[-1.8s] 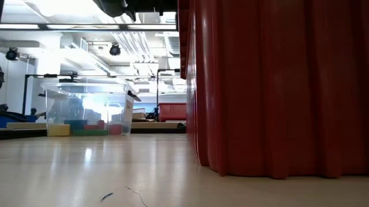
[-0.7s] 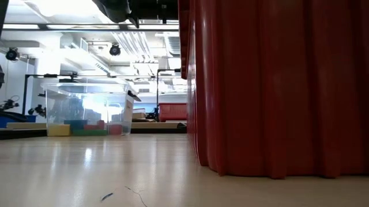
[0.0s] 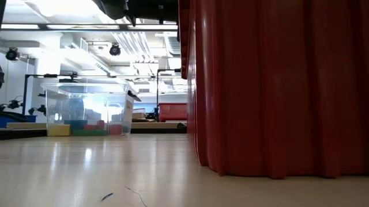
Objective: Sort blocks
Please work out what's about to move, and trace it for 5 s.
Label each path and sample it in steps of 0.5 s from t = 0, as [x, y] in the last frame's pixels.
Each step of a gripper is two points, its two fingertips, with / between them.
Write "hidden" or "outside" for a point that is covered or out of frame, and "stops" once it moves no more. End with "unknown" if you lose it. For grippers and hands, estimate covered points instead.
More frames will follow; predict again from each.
red ribbed plastic bin: [283, 81] [283, 81] [281, 81] [284, 81] [287, 81] [288, 81] [289, 82] [289, 84] [287, 86] stops
black robot gripper: [222, 28]/[216, 33] [219, 26]/[213, 32] [218, 28]/[213, 32] [218, 29]/[213, 33] [218, 30]/[213, 34] [216, 32]/[212, 36] [213, 33]/[209, 38] [210, 30]/[206, 35] [207, 25]/[203, 30] [204, 20]/[200, 25] [203, 14]/[199, 19]

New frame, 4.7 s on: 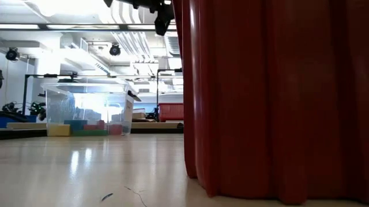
black robot gripper: [203, 18]/[198, 23] [204, 11]/[199, 16] [205, 5]/[199, 9] [203, 3]/[197, 8] [204, 6]/[198, 10] [204, 7]/[198, 12] [204, 8]/[198, 13] [204, 9]/[198, 14] stops

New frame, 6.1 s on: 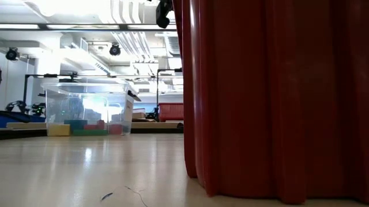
black robot gripper: [205, 14]/[199, 18] [208, 15]/[203, 20] [206, 19]/[200, 23] [202, 21]/[196, 26] [199, 22]/[194, 27] [197, 23]/[191, 28] [197, 22]/[191, 26] stops

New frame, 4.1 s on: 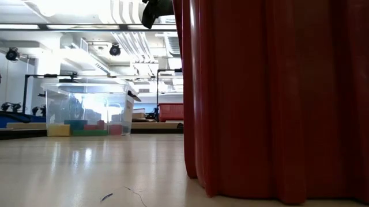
red ribbed plastic bin: [285, 87] [285, 87] [280, 88] [244, 88] [216, 89] [205, 91] [202, 92] [203, 92] [208, 92] [215, 91] [217, 90]

